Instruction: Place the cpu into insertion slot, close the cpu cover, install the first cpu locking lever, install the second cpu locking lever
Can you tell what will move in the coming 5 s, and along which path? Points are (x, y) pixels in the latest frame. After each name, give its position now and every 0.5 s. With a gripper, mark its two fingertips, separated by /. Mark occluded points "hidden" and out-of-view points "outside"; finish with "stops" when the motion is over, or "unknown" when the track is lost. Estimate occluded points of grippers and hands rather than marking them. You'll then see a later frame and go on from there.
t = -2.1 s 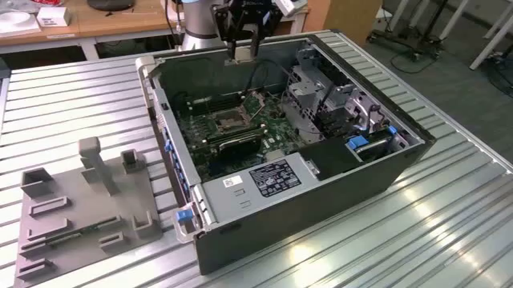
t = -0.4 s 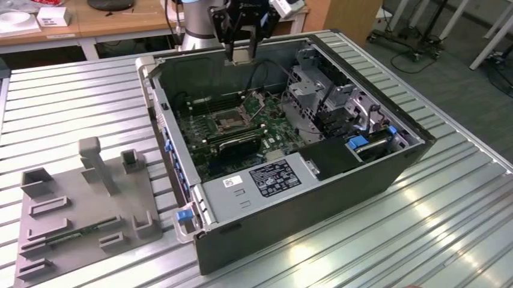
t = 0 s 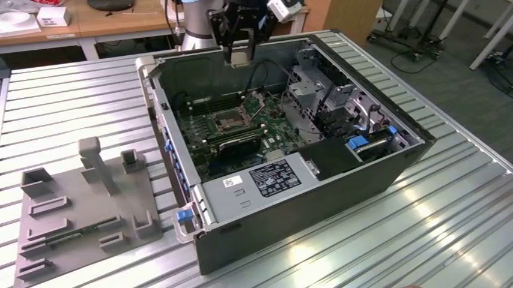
square silver CPU: (239, 59) (238, 63) (237, 67) (237, 70) stops
gripper: (248, 60)/(229, 63) (247, 64)/(228, 67) (247, 67)/(228, 70) (246, 70)/(228, 73) stops

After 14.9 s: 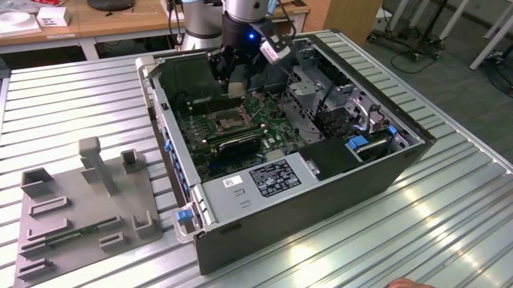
square silver CPU: (236, 90) (236, 93) (235, 95) (234, 97) (233, 100) (232, 102) stops
gripper: (245, 89)/(227, 92) (243, 91)/(226, 94) (242, 93)/(225, 97) (242, 96)/(225, 100) (241, 99)/(223, 102) (240, 101)/(223, 105) (240, 103)/(223, 107) stops

